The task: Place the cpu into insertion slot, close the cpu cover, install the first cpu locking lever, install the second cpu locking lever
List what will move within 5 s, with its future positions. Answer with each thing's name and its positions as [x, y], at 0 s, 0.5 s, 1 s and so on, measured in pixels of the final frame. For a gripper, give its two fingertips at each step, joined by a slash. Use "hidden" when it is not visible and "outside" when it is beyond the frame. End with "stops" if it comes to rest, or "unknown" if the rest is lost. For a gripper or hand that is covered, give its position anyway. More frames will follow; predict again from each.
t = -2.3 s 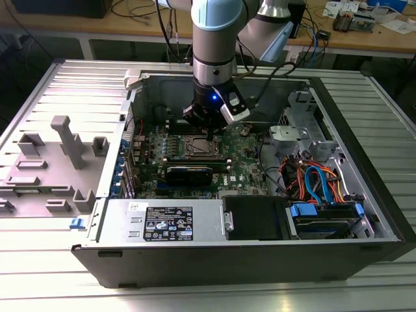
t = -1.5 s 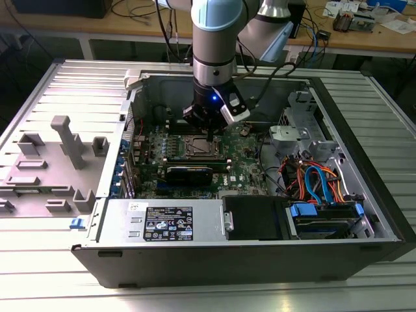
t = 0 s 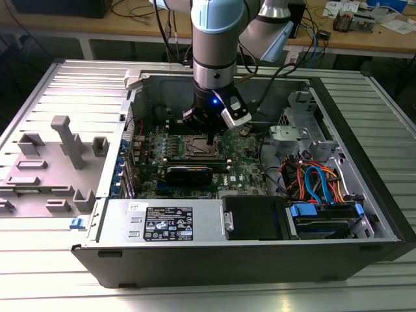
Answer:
gripper: [210, 142]/[210, 142] [210, 142]/[210, 142] [210, 143]/[210, 143] [210, 144]/[210, 144] [211, 141]/[210, 141] [211, 142]/[210, 142] [211, 145]/[211, 145] [211, 148]/[211, 148] [211, 149]/[211, 149] [209, 149]/[209, 149] [204, 148]/[203, 148]

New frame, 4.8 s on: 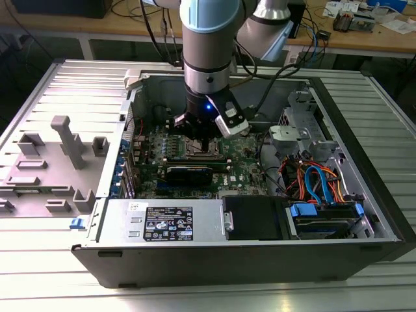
gripper: [205, 148]/[205, 148] [200, 148]/[200, 148] [197, 149]/[197, 149] [194, 151]/[194, 151] [193, 155]/[192, 155] [192, 155]/[192, 155] [192, 155]/[192, 155] [192, 155]/[192, 155] [192, 155]/[192, 155] [192, 155]/[192, 155] [188, 154]/[187, 155]

